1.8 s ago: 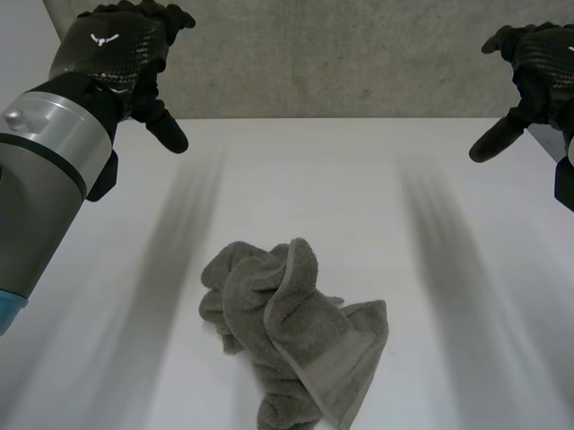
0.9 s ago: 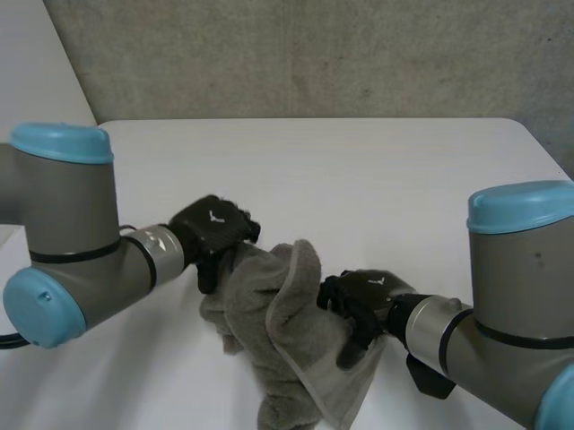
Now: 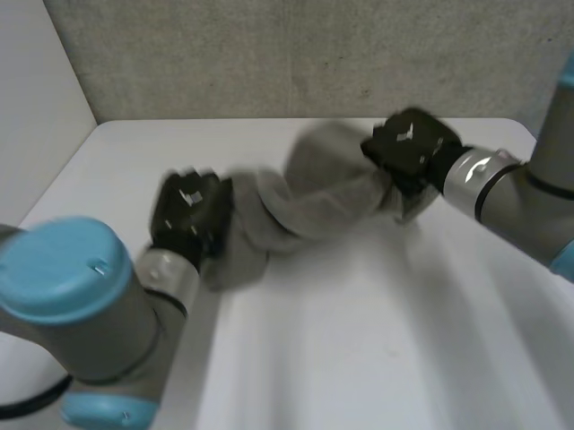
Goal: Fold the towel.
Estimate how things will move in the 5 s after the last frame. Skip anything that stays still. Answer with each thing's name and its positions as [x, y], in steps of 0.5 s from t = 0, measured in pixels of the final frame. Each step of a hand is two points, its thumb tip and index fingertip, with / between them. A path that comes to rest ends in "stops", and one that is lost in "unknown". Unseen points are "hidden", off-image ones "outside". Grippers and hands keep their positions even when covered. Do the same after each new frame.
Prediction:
grey towel: [309, 202] [312, 242] [315, 273] [318, 272] [294, 258] [280, 252] [275, 252] [284, 244] [302, 233] [320, 221] [317, 189]
left black-gloved robot hand: [218, 245]/[228, 213] [228, 236]/[249, 179] [240, 235]/[270, 166] [260, 265]/[286, 236] [199, 225]/[216, 201] [165, 206]/[177, 181] [155, 204]/[165, 179] [139, 187]/[150, 160] [122, 163]/[134, 134] [105, 139]/[119, 107] [132, 103]/[139, 78]
right black-gloved robot hand: [399, 188]/[370, 154] [418, 240]/[379, 191] [435, 291]/[390, 227] [450, 340]/[409, 263] [413, 350]/[373, 268] [348, 318]/[316, 241] [372, 280]/[353, 211] [423, 251]/[406, 192] [448, 221]/[425, 175] [473, 191]/[444, 157] [451, 127]/[429, 97]

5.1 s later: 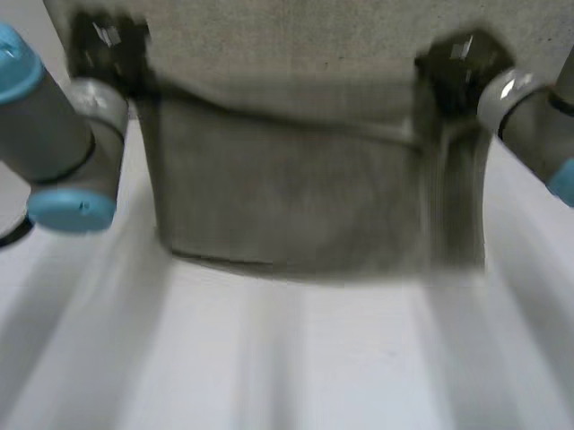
grey towel: [314, 179] [291, 163] [298, 236] [298, 236] [298, 236] [296, 236] [294, 236] [294, 235] [300, 225] [305, 215] [316, 214]
left black-gloved robot hand: [143, 94]/[147, 72] [134, 162]/[137, 140] [173, 253]/[178, 228] [170, 254]/[175, 230] [168, 256]/[173, 231] [167, 257]/[172, 232] [166, 255]/[171, 230] [165, 254]/[170, 229] [164, 251]/[170, 226] [163, 247]/[169, 222] [154, 235]/[161, 209]
right black-gloved robot hand: [440, 109]/[422, 79] [416, 174]/[397, 146] [427, 280]/[396, 242] [461, 293]/[419, 237] [470, 299]/[426, 239] [442, 302]/[401, 243] [431, 287]/[399, 235] [425, 281]/[395, 228] [449, 254]/[426, 211] [472, 226]/[457, 195] [502, 210]/[488, 184]

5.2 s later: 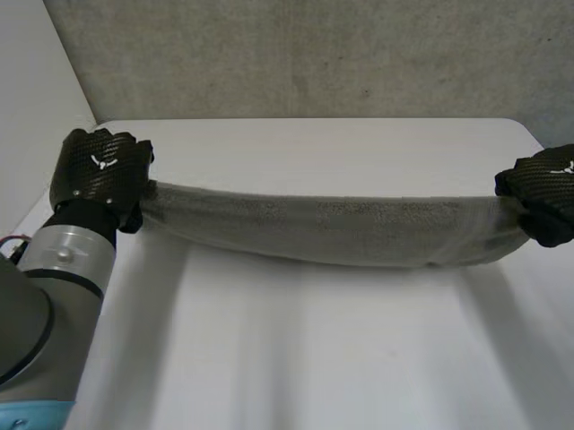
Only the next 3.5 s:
grey towel: [330, 226] [321, 236] [291, 72] [291, 187] [291, 233] [291, 234] [286, 231] [277, 226]
left black-gloved robot hand: [138, 216]/[147, 187] [186, 182]/[190, 160] [149, 97]/[153, 71] [167, 231]/[179, 188] [189, 274]/[209, 209] [204, 266]/[224, 209] [170, 261]/[180, 220] [108, 253]/[106, 220]
right black-gloved robot hand: [524, 220]/[500, 191] [456, 184]/[436, 161] [457, 91]/[438, 54] [457, 216]/[437, 187] [456, 269]/[436, 243] [457, 272]/[436, 246] [459, 274]/[438, 249] [461, 275]/[441, 251]

